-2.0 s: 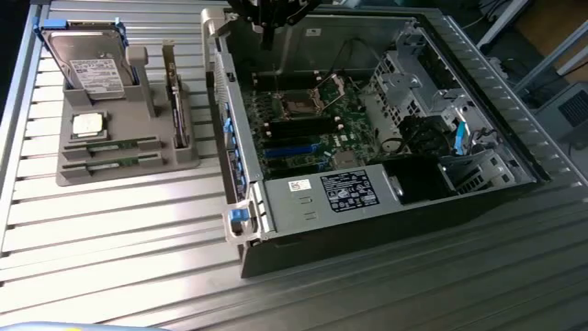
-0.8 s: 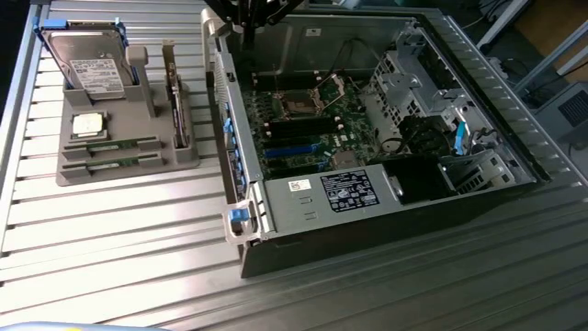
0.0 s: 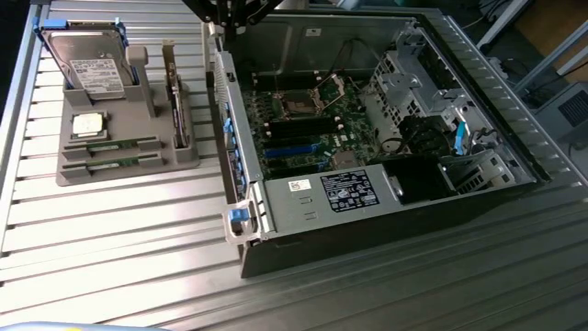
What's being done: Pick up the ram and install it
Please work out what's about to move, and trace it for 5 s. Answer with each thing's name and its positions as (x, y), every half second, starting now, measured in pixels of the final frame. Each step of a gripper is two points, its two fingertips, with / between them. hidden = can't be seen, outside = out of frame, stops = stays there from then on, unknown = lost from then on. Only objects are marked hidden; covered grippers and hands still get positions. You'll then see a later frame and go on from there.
gripper: (218, 99)/(218, 99) (204, 98)/(204, 98) (194, 98)/(194, 98) (184, 97)/(184, 97) (173, 97)/(173, 97) (153, 96)/(153, 96) (139, 95)/(139, 95) (128, 95)/(127, 95) (110, 94)/(110, 94) (109, 95)/(108, 95) (106, 98)/(106, 98)

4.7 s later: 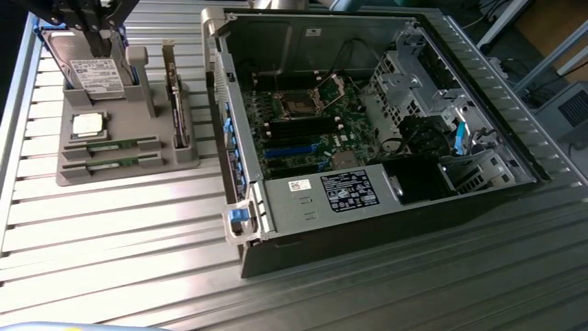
gripper: (108, 96)/(108, 96) (104, 101)/(104, 101) (100, 107)/(99, 107) (98, 109)/(98, 109) (98, 109)/(98, 109) (98, 109)/(98, 109) (97, 109)/(97, 109) stops

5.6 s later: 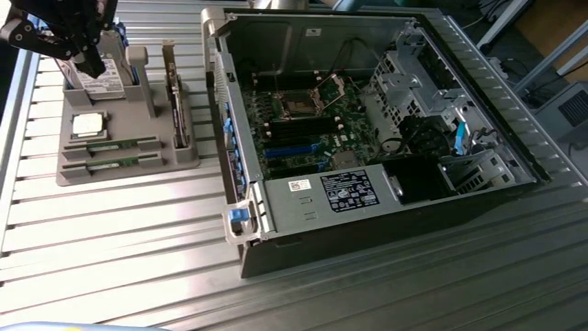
gripper: (92, 108)/(92, 108) (91, 109)/(91, 109) (90, 109)/(90, 109) (89, 109)/(89, 109) (88, 109)/(88, 110) (87, 110)/(87, 110) (86, 110)/(86, 110) (88, 108)/(85, 114) (88, 106)/(84, 116) (88, 113)/(84, 122) (93, 122)/(89, 131)

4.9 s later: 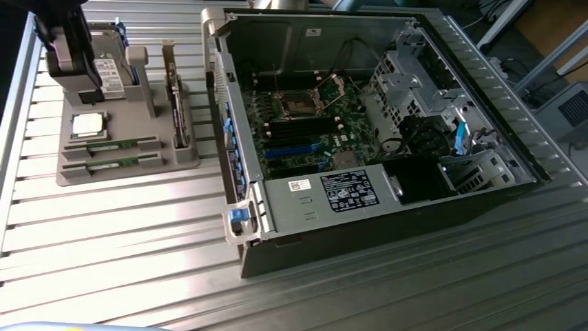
gripper: (92, 120)/(88, 129) (96, 127)/(92, 136) (100, 136)/(96, 146) (103, 142)/(99, 151) (105, 145)/(101, 155) (107, 149)/(103, 159) (109, 153)/(105, 163) (110, 157)/(107, 166) (113, 163)/(110, 172) (115, 166)/(112, 176) (116, 169)/(114, 179)

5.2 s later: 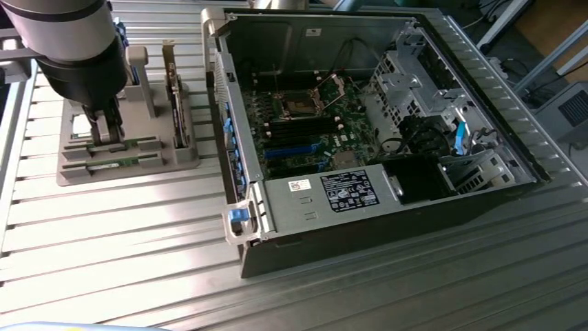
gripper: (117, 171)/(114, 181) (117, 173)/(114, 183) (117, 177)/(115, 186) (117, 180)/(114, 189) (117, 183)/(115, 192) (117, 185)/(115, 195) (117, 188)/(115, 198) (118, 190)/(115, 200) stops

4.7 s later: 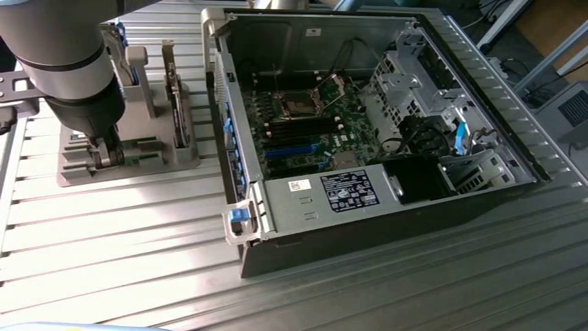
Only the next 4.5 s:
green RAM stick: (112, 163) (111, 161) (110, 159) (109, 156) (107, 154) (104, 150) (101, 146) (98, 142) (95, 137) (90, 130)
gripper: (117, 194)/(116, 196) (116, 194)/(116, 195) (114, 189)/(113, 190) (111, 185)/(111, 186) (110, 182)/(110, 184) (108, 178)/(108, 180) (105, 174)/(105, 175) (103, 169)/(102, 170) (100, 163)/(99, 165) (97, 157)/(96, 158)

